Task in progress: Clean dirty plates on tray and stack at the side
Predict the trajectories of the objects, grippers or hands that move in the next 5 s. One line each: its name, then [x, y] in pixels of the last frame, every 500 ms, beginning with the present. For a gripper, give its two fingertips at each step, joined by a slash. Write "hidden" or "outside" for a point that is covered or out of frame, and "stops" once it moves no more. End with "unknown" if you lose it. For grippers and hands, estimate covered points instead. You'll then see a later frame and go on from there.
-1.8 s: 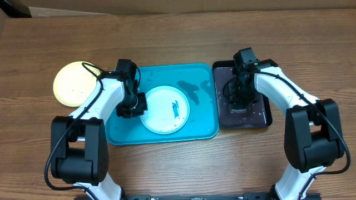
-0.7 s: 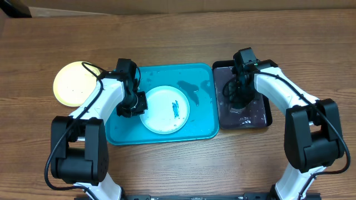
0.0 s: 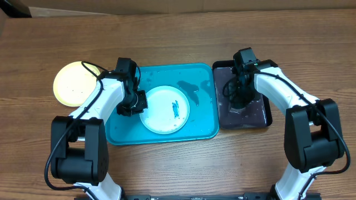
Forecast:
light blue plate: [165, 110] [165, 110] [165, 110] [166, 108] [167, 108] [168, 107] [168, 107] [169, 106] [170, 106] stops
green sponge: [239, 102] [239, 102] [239, 102] [240, 104] [240, 98] [240, 98] [243, 88] [238, 85] [219, 85] [193, 91] [189, 99]
robot's left gripper: [138, 112]/[141, 111] [139, 111]/[141, 111] [139, 113]/[141, 113] [143, 113]/[143, 113] [143, 112]/[144, 111] [144, 112]/[144, 112] [144, 111]/[144, 111] [144, 111]/[144, 111] [147, 109]/[147, 109] stops
robot's right gripper: [237, 100]/[237, 100] [237, 100]/[237, 100] [237, 100]/[237, 100] [239, 103]/[239, 103] [239, 97]/[239, 97] [240, 98]/[240, 98] [242, 86]/[242, 86] [241, 102]/[241, 102] [220, 79]/[220, 79] [188, 94]/[188, 94] [188, 96]/[188, 96]

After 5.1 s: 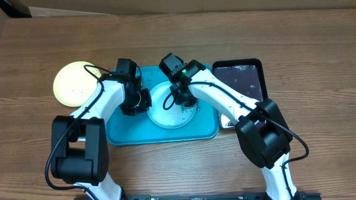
green sponge: [188, 101] [188, 105] [181, 107] [179, 101] [198, 88] [238, 93] [241, 101] stops
robot's right gripper: [189, 97]/[189, 97] [189, 101]/[189, 101] [179, 108]/[179, 108] [166, 111]/[166, 111] [203, 86]/[203, 86] [236, 90]/[236, 90] [241, 100]/[241, 100] [238, 102]/[255, 103] [253, 71]/[280, 76] [279, 69]/[305, 80] [279, 69]/[305, 80]

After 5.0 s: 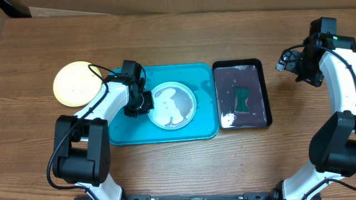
light blue plate: [172, 106] [173, 95] [182, 92] [195, 90] [192, 92] [182, 78] [176, 66] [196, 62] [223, 58] [238, 54] [241, 52]
robot's left gripper: [148, 111]/[148, 111] [148, 100]/[148, 100] [159, 93]/[159, 93] [170, 92]/[170, 92] [168, 94]/[168, 94] [155, 86]/[155, 86] [148, 64]/[148, 64] [174, 61]/[174, 61] [202, 55]/[202, 55] [219, 49]/[219, 49] [227, 44]/[227, 44]

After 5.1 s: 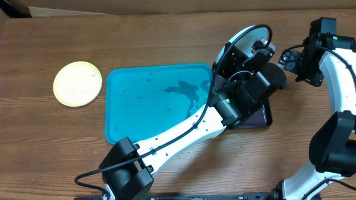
light blue plate: [241, 52] [243, 52] [229, 63] [184, 67] [99, 69] [63, 80] [75, 84] stops
robot's left gripper: [228, 44]/[228, 44] [229, 46]/[229, 46] [208, 62]/[208, 62] [156, 64]/[156, 64] [70, 89]/[70, 89] [43, 95]/[43, 95] [50, 102]/[60, 85] [87, 90]/[87, 90] [128, 112]/[139, 106] [152, 119]/[164, 117] [161, 120]/[180, 120]

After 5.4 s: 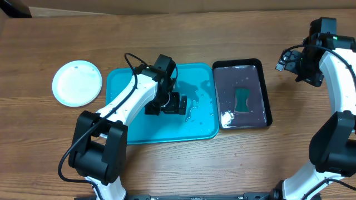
robot's right gripper: [279, 69]/[305, 80] [279, 69]/[305, 80] [279, 69]/[305, 80] [279, 69]/[305, 80] [279, 69]/[305, 80] [276, 68]/[302, 78] [258, 60]/[295, 59] [295, 102]/[339, 92] [264, 113]/[298, 102] [252, 116]/[281, 109] [252, 117]/[280, 110]

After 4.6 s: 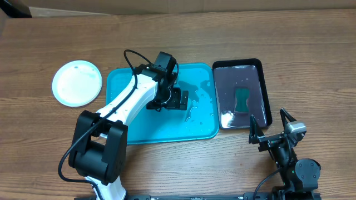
robot's left gripper: [161, 107]/[185, 107] [161, 107]/[185, 107] [161, 107]/[185, 107] [148, 84]/[177, 86] [99, 99]/[132, 95] [77, 102]/[110, 103] [81, 108]/[112, 109] [101, 118]/[126, 114] stops

